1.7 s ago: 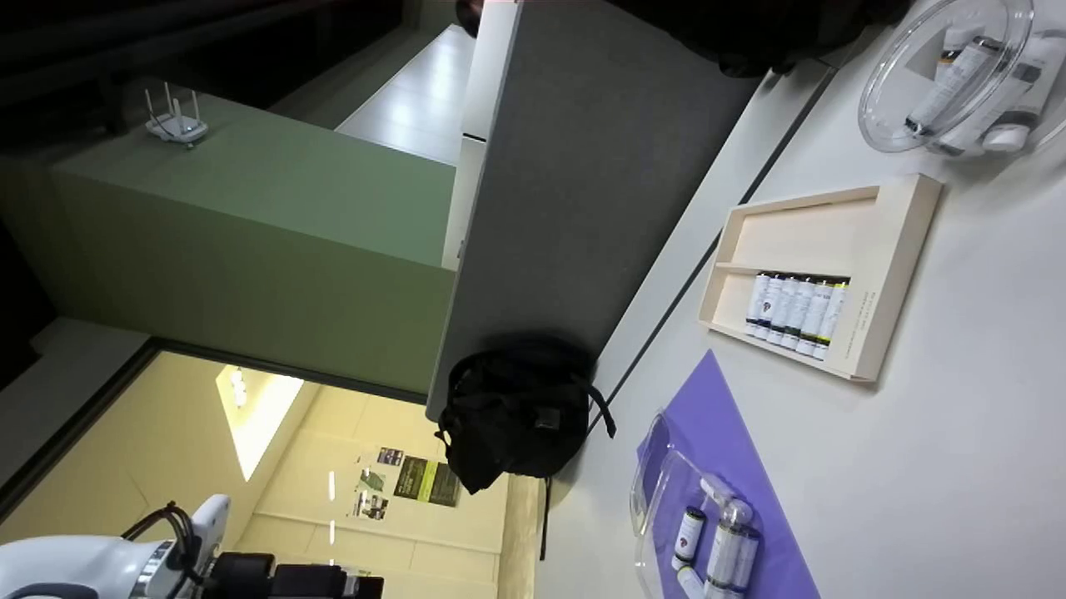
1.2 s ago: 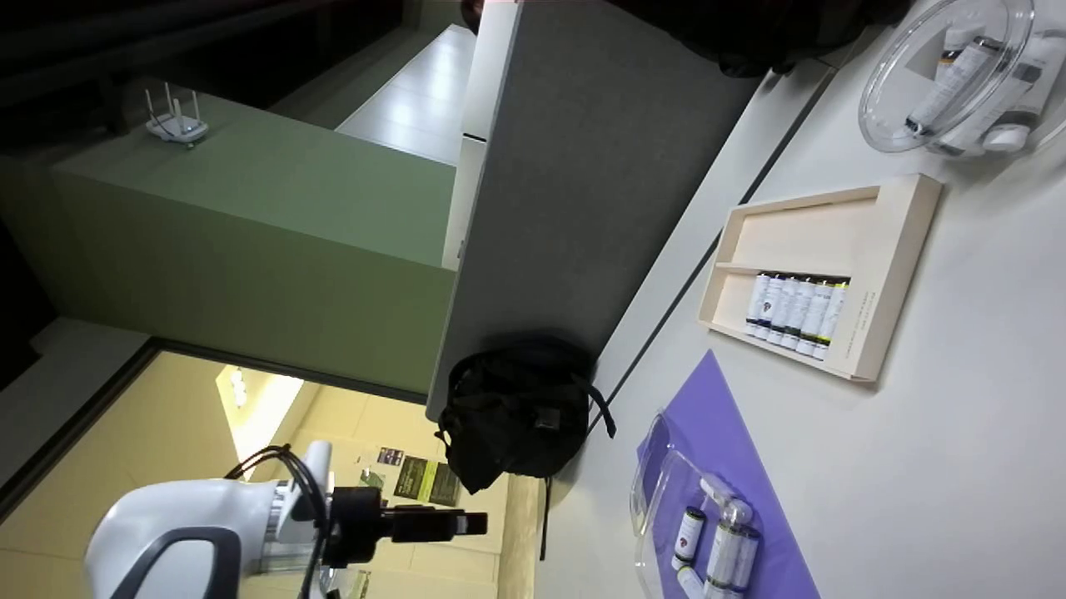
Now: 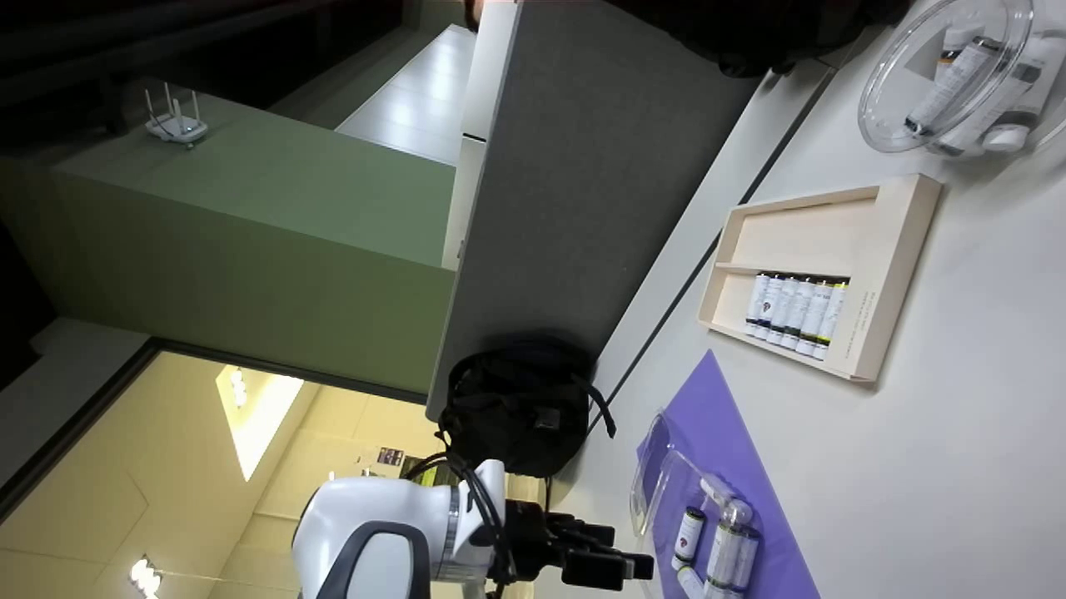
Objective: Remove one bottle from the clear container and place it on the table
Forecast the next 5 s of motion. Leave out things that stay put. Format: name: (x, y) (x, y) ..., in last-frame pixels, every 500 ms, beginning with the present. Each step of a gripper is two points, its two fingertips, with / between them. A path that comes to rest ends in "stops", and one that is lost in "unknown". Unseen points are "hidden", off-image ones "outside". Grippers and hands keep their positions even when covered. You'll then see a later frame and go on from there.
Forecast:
white paint tube with green band: (726, 547) (726, 547) (723, 545) (713, 537) (709, 531) stops
clear plastic container: (688, 529) (688, 529) (687, 526) (681, 517) stops
white paint tube with black band: (688, 537) (688, 537) (687, 534) (681, 525) (678, 521) (676, 516) (670, 516) stops
white paint tube with purple band: (743, 564) (743, 564) (741, 561) (731, 552) (727, 544) (724, 535) stops
small white paint tube: (718, 492) (718, 492) (716, 490) (711, 484) (708, 478) (704, 473) (698, 474) stops
gripper: (647, 563)/(611, 537) (698, 586)/(657, 557) (720, 588)/(675, 556) (713, 580)/(667, 546) (694, 556)/(650, 522) (681, 541)/(639, 507) (701, 551)/(657, 513) (710, 550)/(671, 517) (715, 548)/(695, 530) (720, 557)/(685, 523) (715, 549)/(674, 514)

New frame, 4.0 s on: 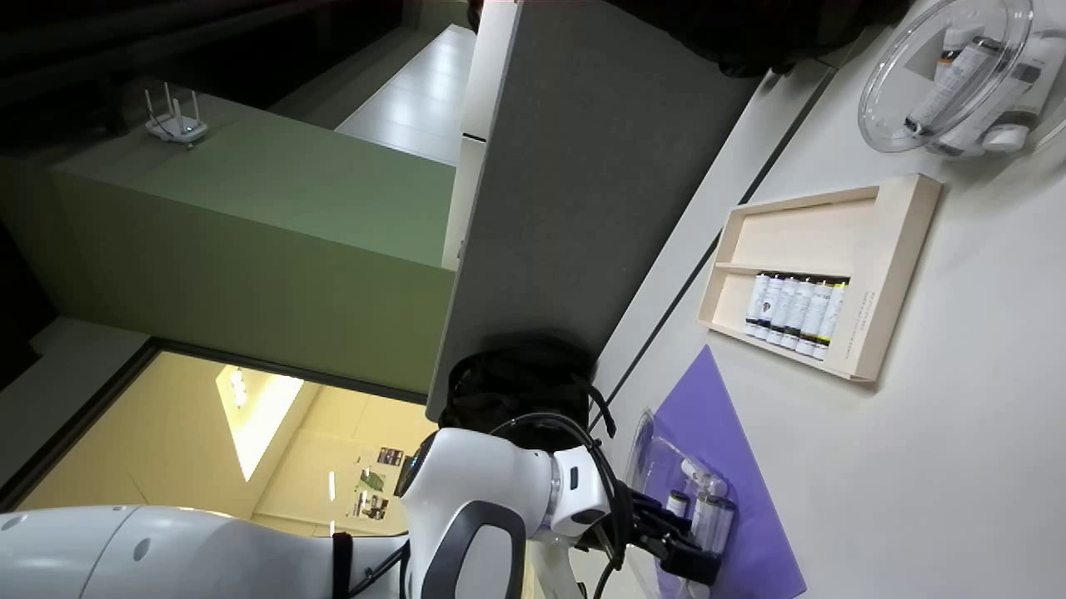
gripper: (715, 548)/(695, 530) (720, 557)/(685, 523) (715, 549)/(674, 514) (727, 555)/(687, 522) (727, 550)/(702, 530) (714, 543)/(704, 535) (728, 554)/(700, 530) (734, 556)/(695, 524) stops

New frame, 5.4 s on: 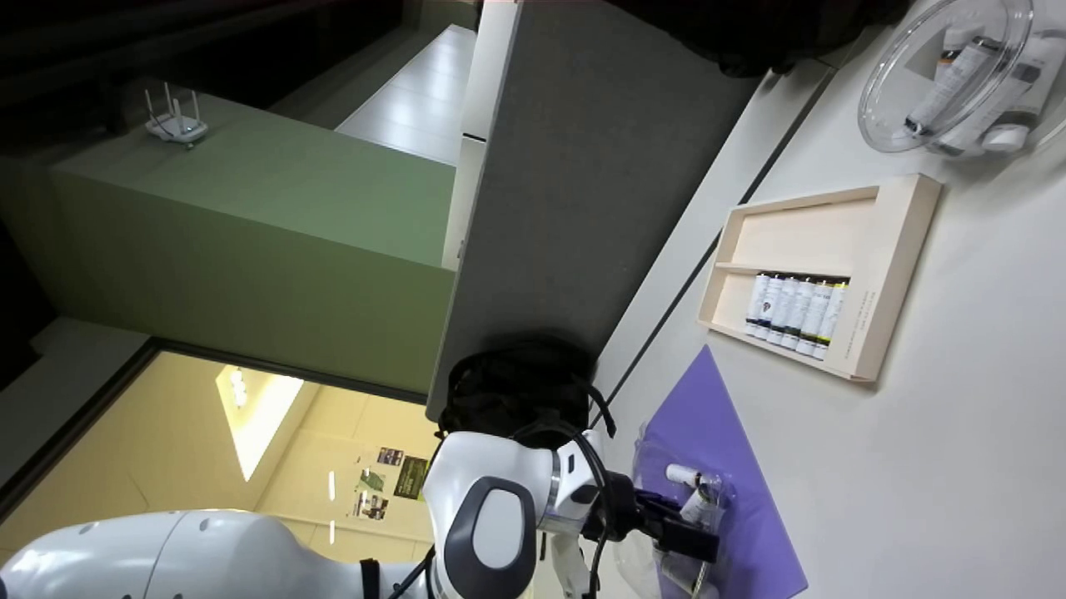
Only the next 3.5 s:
white paint tube with green band: (690, 521) (684, 506) (651, 488) (636, 451) (674, 449) (725, 455) (751, 466) (776, 477)
gripper: (729, 538)/(701, 521) (724, 529)/(712, 522) (692, 506)/(684, 502) (669, 468)/(661, 464) (718, 437)/(709, 433) (775, 472)/(764, 467) (813, 501)/(801, 494) (821, 506)/(788, 484)

